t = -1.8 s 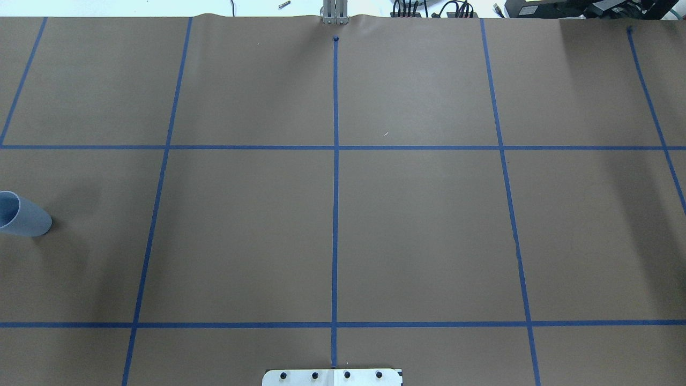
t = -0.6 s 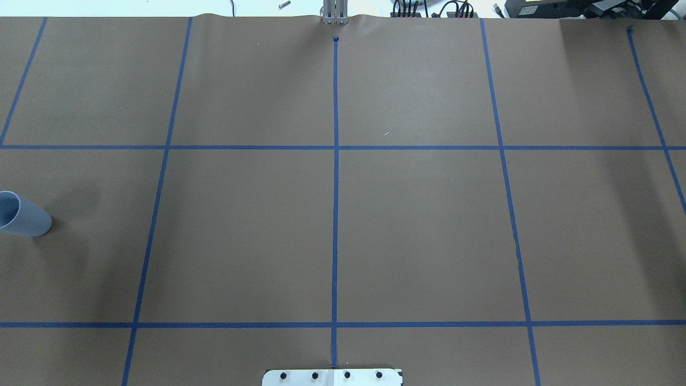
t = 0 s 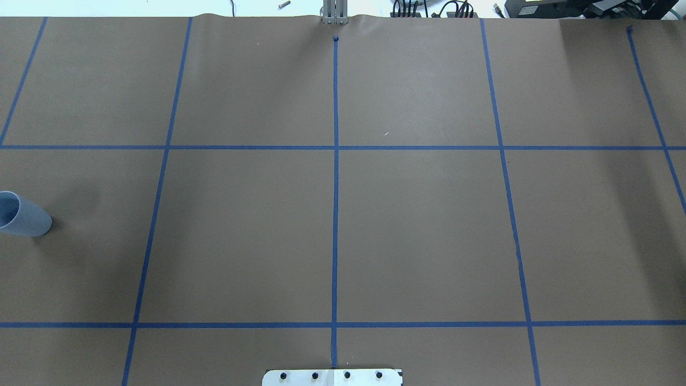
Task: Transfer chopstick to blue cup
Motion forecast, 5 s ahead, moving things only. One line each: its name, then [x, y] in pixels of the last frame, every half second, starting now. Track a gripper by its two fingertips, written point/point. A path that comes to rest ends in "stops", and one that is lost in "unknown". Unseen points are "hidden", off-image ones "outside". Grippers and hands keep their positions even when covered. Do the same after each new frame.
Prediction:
blue cup: [23, 214] [23, 214] [23, 214] [23, 214] [23, 214] [24, 217] [39, 193] [92, 133] [208, 142] [301, 149] [329, 155]
robot's left gripper: outside outside outside outside outside/[0, 213] outside/[0, 217] [5, 205]/[7, 205] [65, 136]/[67, 136] [203, 140]/[206, 139] [290, 158]/[293, 157] [311, 161]/[313, 160]

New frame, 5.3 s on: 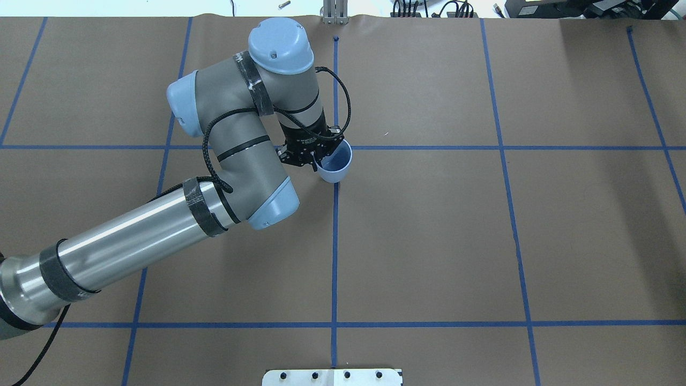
robot's left gripper: [315, 167]/[317, 167] [319, 172]/[321, 171] [314, 172]/[332, 166] [260, 144]/[302, 126] [226, 132]/[272, 113] [222, 133]/[269, 114] [222, 134]/[268, 115] stops

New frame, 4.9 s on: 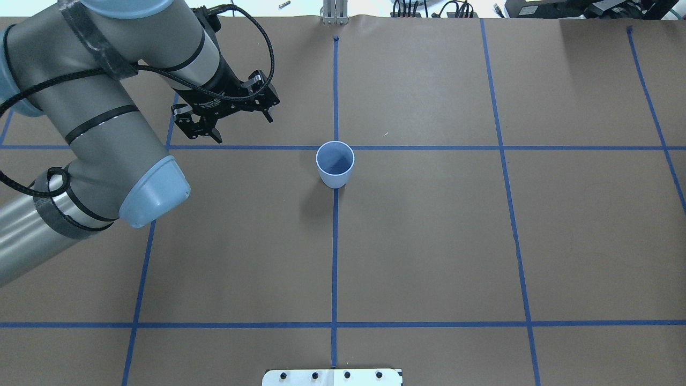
pink chopstick: hidden hidden hidden hidden hidden hidden hidden hidden [540, 17] [452, 61] [386, 110]
robot's left gripper: [221, 138]/[267, 119] [220, 139]/[267, 120] [218, 140]/[265, 121] [217, 140]/[263, 122] [213, 142]/[259, 124] [198, 144]/[245, 129] [165, 124]/[214, 113] [137, 102]/[187, 95] [61, 74]/[110, 74] outside outside
robot's right gripper: outside outside outside outside outside outside outside outside [547, 22]/[552, 24] [438, 73]/[443, 76] [380, 121]/[384, 123]

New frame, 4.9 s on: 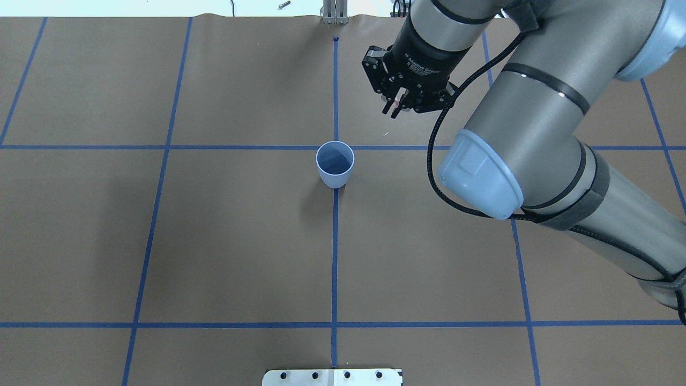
pink chopstick: [393, 103] [365, 130] [336, 157] [322, 171] [323, 172] [324, 173] [330, 174] stops
robot's right gripper: [393, 109]/[398, 111] [345, 151]/[351, 154] [321, 167]/[326, 169] [322, 178]/[326, 179] [326, 182]/[331, 184] [325, 178]/[330, 179] [318, 166]/[340, 174] [358, 121]/[406, 135] [486, 95]/[534, 105] [658, 114]/outside outside

